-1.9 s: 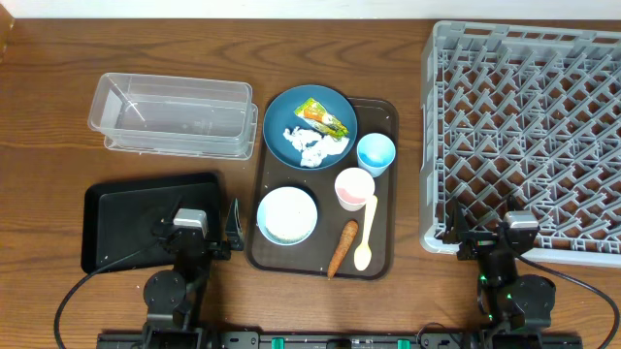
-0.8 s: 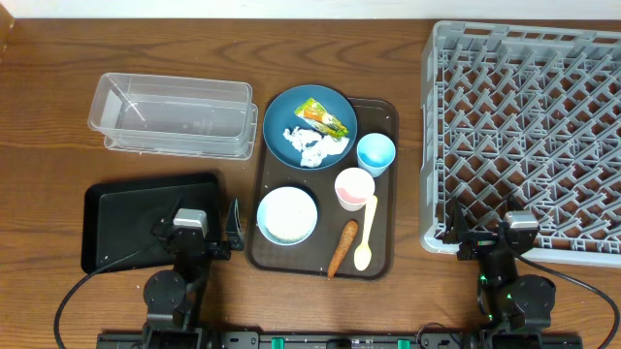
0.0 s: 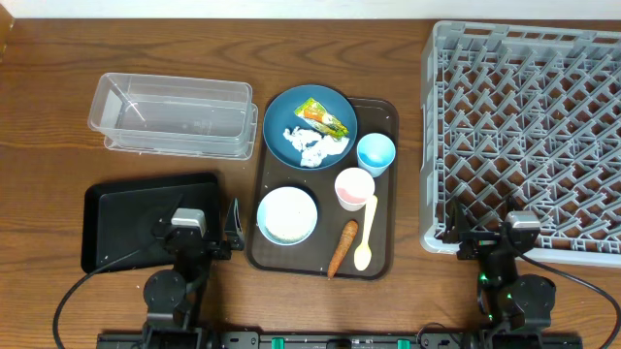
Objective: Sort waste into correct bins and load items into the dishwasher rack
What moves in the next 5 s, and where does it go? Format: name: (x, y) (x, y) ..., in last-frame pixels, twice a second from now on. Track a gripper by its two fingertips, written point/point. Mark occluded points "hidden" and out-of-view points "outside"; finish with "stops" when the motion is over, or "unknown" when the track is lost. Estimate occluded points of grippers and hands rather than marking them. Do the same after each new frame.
small crumpled white tissue: (301, 138) (301, 138) (301, 138) (301, 138) (301, 138) (301, 138) (301, 137) (300, 116) (246, 89) (214, 115) hidden
robot's left gripper: (180, 195)/(230, 196) (178, 180)/(229, 180) (179, 168)/(230, 167) (197, 131)/(247, 133) (260, 117)/(303, 127) (280, 136)/(314, 146) (288, 139)/(300, 142) (289, 129)/(290, 129) (204, 81)/(205, 81) (187, 99)/(212, 97) (250, 100)/(276, 104)
robot's right gripper: (454, 198)/(505, 197) (472, 180)/(529, 183) (466, 167)/(521, 171) (463, 160)/(517, 163) stops

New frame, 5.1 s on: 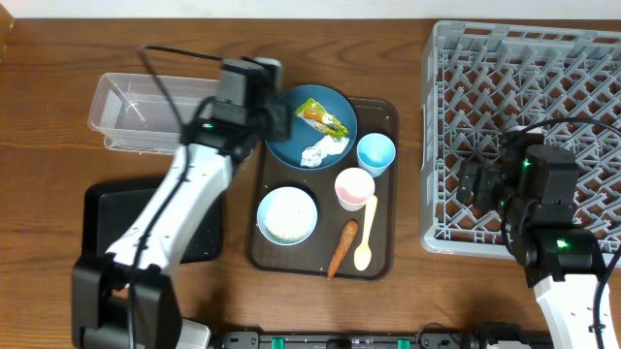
long crumpled white tissue: (324, 150) (324, 150) (324, 150) (251, 110) hidden hidden hidden (168, 126) stops
robot's left gripper: (268, 107)/(293, 112) (304, 147)/(326, 155) (309, 151)/(310, 152) (244, 86)/(246, 86) (182, 92)/(204, 89) (235, 76)/(265, 78) (285, 100)/(314, 94) (306, 124)/(333, 115) (314, 129)/(337, 121) (322, 130)/(330, 127) (318, 133)/(319, 132)

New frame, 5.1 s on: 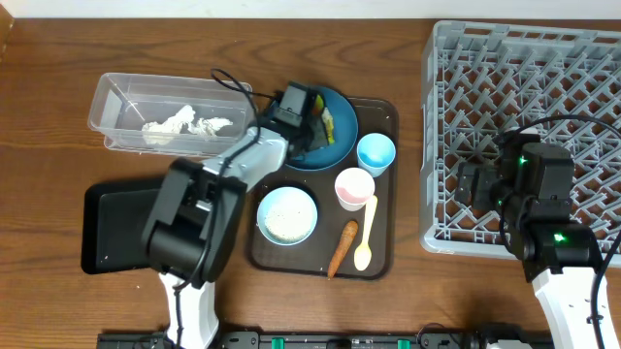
yellow-green snack wrapper: (320, 116) (281, 81) (192, 83) (207, 115) stops
robot's left gripper: (312, 132)/(312, 131) (263, 98)/(264, 97) (187, 105)/(190, 104) (178, 109)/(203, 102) (179, 122)/(219, 114) (193, 105)/(235, 101) (268, 93)/(309, 104) (333, 115)/(367, 133) (344, 130)/(367, 143) (355, 142)/(364, 147) (354, 128)/(355, 128)
robot's right gripper: (460, 166)/(514, 169) (460, 166)/(514, 169) (460, 166)/(514, 169) (460, 167)/(513, 170) (460, 167)/(513, 170) (467, 163)/(520, 171) (499, 167)/(550, 188) stops

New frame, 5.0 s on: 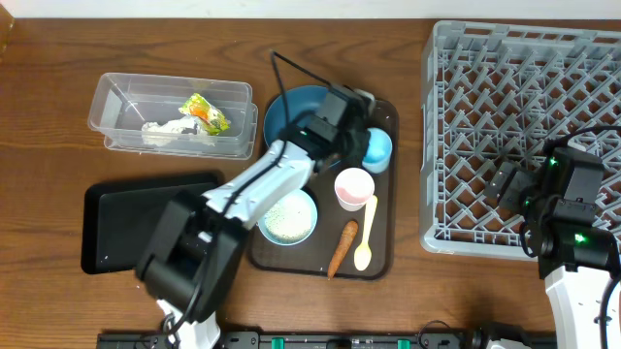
light blue cup: (373, 149) (362, 124) (351, 100) (361, 104) (365, 105) (365, 107) (366, 108) (370, 111) (416, 113) (511, 126) (589, 159)
robot's left gripper: (357, 132)/(358, 133) (298, 79)/(299, 79) (330, 89)/(331, 89) (343, 96)/(344, 96) (346, 97)/(346, 97) (348, 99)/(348, 99) (346, 99)/(347, 99) (330, 103)/(340, 101) (290, 116)/(303, 114) (267, 110)/(282, 110) (266, 110)/(281, 110)
robot's right gripper: (498, 169)/(549, 189) (454, 132)/(499, 129) (381, 160)/(389, 121) (369, 139)/(389, 104) (358, 136)/(376, 93) (358, 131)/(371, 99) (359, 132)/(370, 106) (366, 129)/(379, 109) (399, 131)/(421, 123) (509, 123)/(539, 131) (594, 153)/(619, 174)

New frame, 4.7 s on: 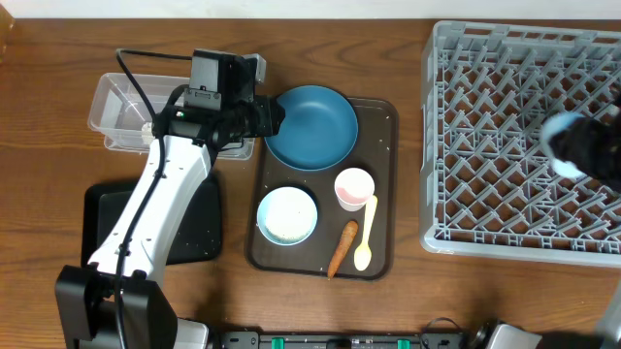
light blue cup: (566, 143) (610, 173) (619, 191) (618, 200) (615, 201) (615, 201) hidden hidden hidden hidden hidden
pink cup: (354, 188) (354, 188) (354, 188) (354, 188) (354, 188) (354, 188) (354, 188) (354, 188) (354, 188) (352, 189) (348, 176)
robot's left gripper: (266, 110)/(281, 110) (266, 110)/(281, 110) (266, 110)/(281, 110) (263, 112)/(284, 113) (263, 119)/(284, 120) (299, 143)/(320, 147) (328, 173)/(348, 180) (331, 179)/(339, 183) (330, 179)/(339, 183) (334, 182)/(335, 183) (321, 160)/(322, 160)
robot's right gripper: (557, 141)/(586, 158) (615, 165)/outside outside (615, 170)/outside (602, 124)/outside (490, 116)/(534, 127) (459, 131)/(501, 138) stops

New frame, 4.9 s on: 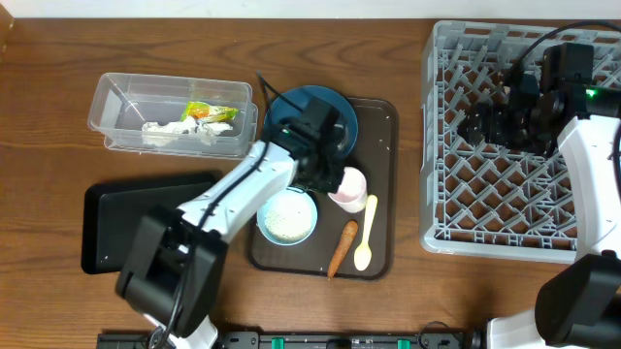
pink cup: (347, 189) (352, 126) (359, 87) (360, 87) (361, 85) (403, 94) (499, 130) (573, 169) (582, 190) (572, 196) (568, 199)
robot's left gripper: (329, 177)/(330, 177) (313, 74)/(314, 74) (344, 78)/(344, 79) (345, 81)/(345, 81) (344, 81)/(345, 81) (318, 102)/(332, 99) (256, 102)/(281, 104) (245, 101)/(272, 104) stops
robot's right gripper: (460, 129)/(503, 136) (427, 115)/(458, 102) (376, 119)/(388, 79) (363, 113)/(368, 76) (361, 109)/(365, 82) (393, 102)/(409, 91) (508, 117)/(536, 123) (586, 173)/(615, 190) (573, 184)/(600, 200) (559, 184)/(600, 207) (553, 151)/(592, 172)

